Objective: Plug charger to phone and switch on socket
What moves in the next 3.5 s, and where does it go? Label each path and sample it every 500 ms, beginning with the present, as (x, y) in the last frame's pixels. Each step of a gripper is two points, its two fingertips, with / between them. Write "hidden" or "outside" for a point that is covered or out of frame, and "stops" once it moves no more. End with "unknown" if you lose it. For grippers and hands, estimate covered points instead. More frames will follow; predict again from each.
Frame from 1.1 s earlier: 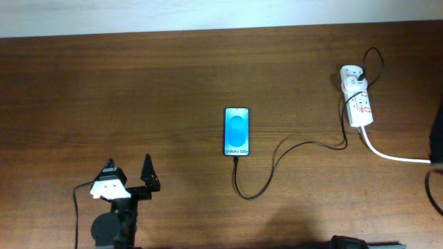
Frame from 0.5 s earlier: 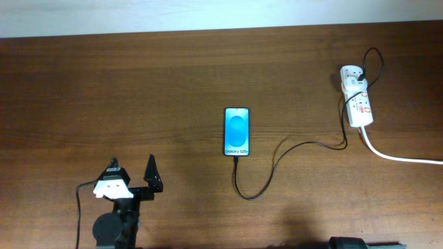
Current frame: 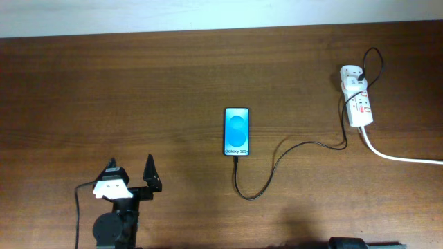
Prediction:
robot's right gripper: outside (438, 236)/outside (379, 146)/(406, 161) (343, 139)/(366, 150) (330, 145)/(362, 152) (323, 148)/(360, 149) stops

